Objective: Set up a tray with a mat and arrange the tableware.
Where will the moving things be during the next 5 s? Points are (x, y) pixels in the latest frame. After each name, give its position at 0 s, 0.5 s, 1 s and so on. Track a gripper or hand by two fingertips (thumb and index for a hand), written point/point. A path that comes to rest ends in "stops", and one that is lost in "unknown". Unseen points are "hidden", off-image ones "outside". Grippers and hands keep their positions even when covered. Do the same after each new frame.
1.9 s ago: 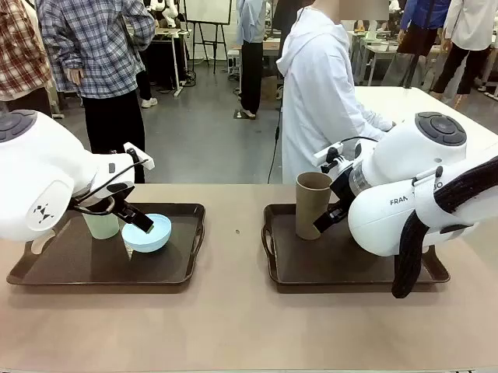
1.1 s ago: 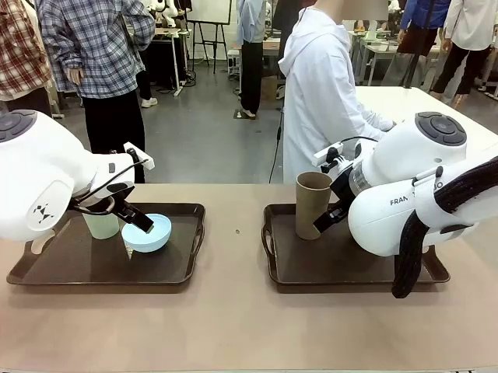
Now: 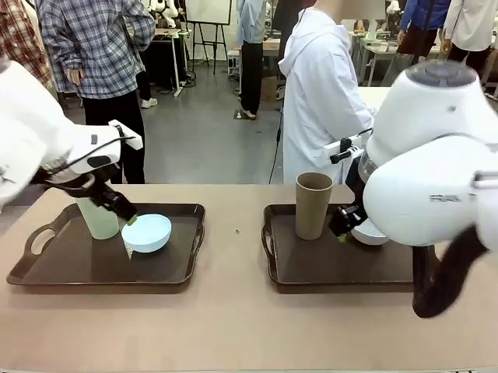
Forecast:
teal cloth mat: hidden hidden (409, 109) (405, 111) (398, 117) (383, 126) (359, 137) (335, 148) (336, 153) (337, 159) (337, 160)
hand on the left: outside outside (426, 110)/(428, 115) (416, 113)/(417, 117) (398, 119)/(397, 123) (374, 127)/(370, 131) (340, 134)/(337, 138) (306, 137)/(305, 144) (306, 140)/(304, 146) stops
hand on the right: outside outside (405, 96)/(411, 98) (401, 97)/(406, 100) (398, 103)/(403, 105) (388, 112)/(393, 113) (370, 122)/(376, 123) (352, 132)/(360, 132) (358, 138)/(366, 140) (363, 145)/(371, 148) (365, 149)/(372, 152)
robot's left gripper: (141, 222)/(113, 205) (108, 253)/(80, 233) (110, 238)/(87, 230) (74, 186)/(63, 200) (10, 180)/outside (4, 185)/outside stops
robot's right gripper: (375, 220)/(340, 237) (416, 242)/(371, 263) (446, 224)/(399, 231) outside/(470, 177) outside outside stops

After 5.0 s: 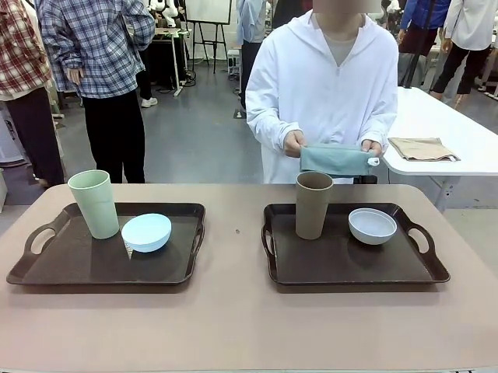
teal cloth mat: (337, 160) (340, 161) (333, 160) (326, 151) (320, 146) (317, 146) (317, 147) (318, 151) (316, 152) (315, 153) (321, 152)
hand on the left: (304, 143)/(302, 149) (308, 144)/(305, 150) (300, 143)/(298, 149) (302, 124)/(300, 130) (306, 113)/(305, 119) (315, 113)/(312, 119) (322, 112)/(317, 119) (322, 112)/(319, 117) (319, 112)/(315, 118) (311, 113)/(306, 118) (284, 110)/(278, 116)
hand on the right: (365, 149)/(372, 152) (367, 150)/(374, 153) (361, 147)/(368, 150) (352, 150)/(358, 156) (344, 143)/(348, 152) (335, 121)/(339, 133) (328, 108)/(332, 121) (325, 109)/(330, 119) (325, 112)/(329, 120) (334, 114)/(338, 120) (367, 115)/(374, 117)
robot's left gripper: (4, 183)/outside (4, 183)/outside (4, 183)/outside (6, 182)/outside (91, 141)/(70, 150) (176, 171)/(154, 161) (194, 182)/(173, 168) (198, 177)/(178, 163) (249, 182)/(244, 165) (267, 184)/(269, 167) (268, 183)/(270, 165)
robot's right gripper: outside outside outside outside outside/(464, 179) (462, 220)/(419, 203) (453, 223)/(411, 209) (454, 219)/(412, 205) (434, 210)/(395, 202) (421, 209)/(384, 205) (419, 209)/(382, 205)

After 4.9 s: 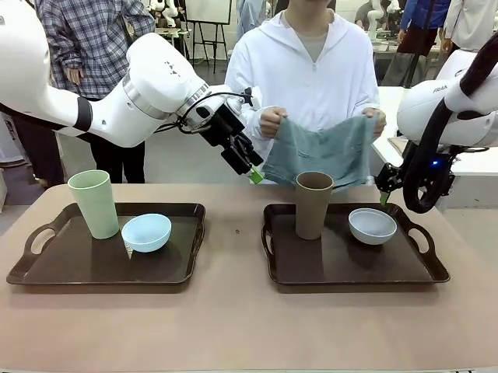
white bowl: (372, 226) (372, 226) (372, 226) (372, 226) (372, 226) (372, 226) (372, 226) (372, 226) (371, 226) (363, 227) (369, 216)
teal cloth mat: (321, 154) (321, 143) (298, 134) (303, 139) (303, 137) (314, 132) (327, 136) (335, 140) (325, 143) (324, 146) (326, 147)
hand on the left: (286, 114)/(281, 120) (272, 94)/(267, 99) (296, 60)/(294, 68) (317, 64)/(323, 74) (303, 76)/(308, 86) (293, 85)/(297, 94) (305, 86)/(306, 94) (320, 87)/(317, 95) (324, 90)/(317, 104) (318, 98)/(316, 105) (301, 99)/(298, 109)
hand on the right: (367, 115)/(374, 117) outside (348, 152)/(352, 156) (328, 93)/(323, 103) (333, 102)/(335, 109) (348, 94)/(345, 100) (350, 89)/(347, 96) (345, 88)/(344, 96) (327, 94)/(324, 103) (330, 98)/(325, 106) (355, 97)/(352, 104)
robot's left gripper: (269, 184)/(270, 166) (264, 189)/(266, 167) (273, 211)/(276, 190) (285, 216)/(287, 195) (294, 221)/(297, 200) (304, 220)/(307, 199) (316, 222)/(318, 201) (319, 225)/(321, 208) (322, 221)/(323, 213) (323, 217)/(323, 215) (319, 218)/(322, 201)
robot's right gripper: (420, 208)/(383, 204) (407, 214)/(371, 211) (409, 223)/(374, 219) (405, 230)/(372, 226) (404, 230)/(371, 226) (404, 230)/(370, 226) (403, 230)/(369, 225) (398, 231)/(371, 227) (388, 231)/(375, 229) (383, 231)/(381, 230) (388, 222)/(387, 222)

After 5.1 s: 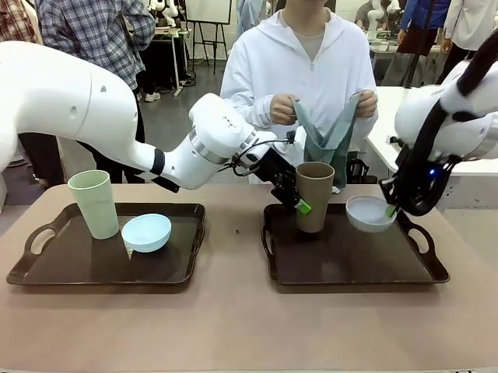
tall brown cup: (314, 197) (327, 154) (327, 149) (327, 149) (328, 149) (328, 148) (328, 148) (328, 148) (327, 150) (324, 156) (321, 162)
white bowl: (370, 214) (402, 173) (407, 169) (407, 169) (407, 169) (407, 169) (407, 169) (407, 169) (406, 169) (403, 173) (400, 177)
teal cloth mat: (327, 148) (331, 130) (327, 122) (330, 150) (345, 191) (353, 219) (356, 243) (355, 255) stops
hand on the left: (298, 99)/(294, 110) outside outside (265, 129)/(265, 136) (271, 176)/(273, 186) (276, 217)/(278, 227) (274, 228)/(271, 240) (266, 206)/(258, 218) (265, 194)/(259, 197) outside outside
hand on the right: (360, 96)/(357, 104) (393, 80)/(387, 89) (394, 66)/(389, 74) (406, 104)/(401, 114) (432, 170)/(422, 181) (452, 215)/(445, 226) (445, 232)/(447, 244) (409, 212)/(419, 224) (388, 194)/(398, 197) outside outside
robot's left gripper: (320, 215)/(322, 198) (331, 177)/(334, 157) (330, 169)/(333, 149) (332, 170)/(334, 149) (331, 170)/(334, 149) (332, 170)/(334, 149) (332, 170)/(334, 149) (332, 170)/(334, 149) (332, 170)/(334, 149) (332, 170)/(334, 149) (325, 183)/(328, 162)
robot's right gripper: (391, 215)/(390, 214) (425, 175)/(423, 175) (432, 171)/(430, 171) (431, 171)/(429, 171) (431, 171)/(429, 171) (431, 171)/(429, 171) (431, 171)/(429, 171) (431, 171)/(429, 171) (431, 171)/(429, 171) (431, 171)/(429, 171) (424, 180)/(422, 179)

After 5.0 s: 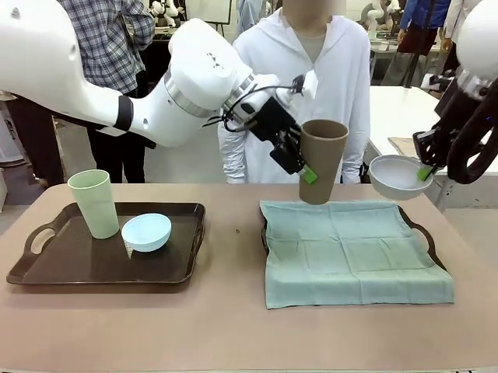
tall brown cup: (321, 162) (312, 186) (314, 194) (315, 200) (317, 201) (316, 205) stops
white bowl: (400, 177) (382, 203) (379, 209) (374, 216) (371, 220) (369, 223) (368, 226) stops
hand on the right: outside outside outside outside outside (333, 169)/(335, 174) outside (382, 127)/(390, 126) outside outside outside
robot's left gripper: (325, 183)/(328, 162) (317, 209)/(321, 189) (318, 213)/(323, 193) (320, 222)/(325, 202) (321, 221)/(325, 202) (320, 226)/(324, 207) (319, 227)/(324, 207) (318, 228)/(323, 206) (310, 219)/(314, 199) (282, 212)/(284, 196) (269, 193)/(247, 182)
robot's right gripper: (424, 180)/(422, 179) (402, 208)/(400, 208) (401, 209)/(400, 209) (395, 217)/(393, 217) (391, 223)/(389, 223) (388, 226)/(387, 226) (392, 229)/(382, 228) (402, 228)/(377, 225) (414, 213)/(383, 209) (426, 200)/(392, 197) (432, 183)/(397, 184)

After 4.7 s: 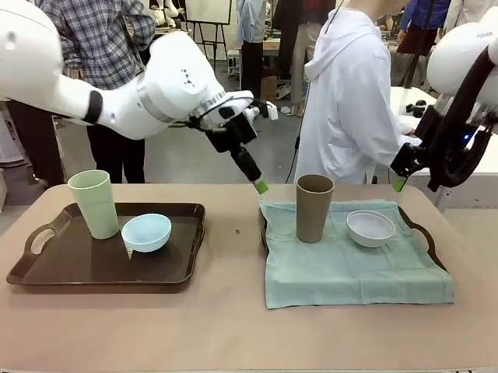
beige cloth mat: hidden hidden hidden (391, 130) (363, 138) (330, 143) (269, 141) (209, 139) (165, 144) (146, 158) (131, 169)
hand on the left: outside outside outside (390, 128)/(390, 134) (352, 132)/(351, 138) (312, 135)/(310, 141) (262, 135)/(260, 142) (212, 136)/(210, 142) (177, 141)/(176, 147) (164, 153)/(166, 160) (153, 163)/(158, 170)
hand on the right: outside outside outside (384, 113)/(390, 116) (363, 122)/(370, 123) (334, 128)/(341, 128) (271, 126)/(272, 126) (208, 123)/(204, 125) (160, 127)/(152, 128) (136, 138)/(126, 141) (117, 148)/(105, 151)
robot's left gripper: (275, 197)/(267, 184) (265, 200)/(236, 190) (261, 198)/(229, 189) (262, 199)/(230, 190) (262, 199)/(230, 190) (218, 179)/(187, 174) (115, 172)/(87, 171) (106, 168)/(79, 169) (25, 136)/(20, 156) outside outside
robot's right gripper: (430, 192)/(396, 191) (432, 185)/(396, 186) (432, 187)/(397, 188) (432, 187)/(397, 188) (432, 187)/(397, 188) (459, 191)/(422, 187) (484, 203)/(446, 191) (483, 202)/(446, 189) outside/(482, 168) outside/(496, 158) outside

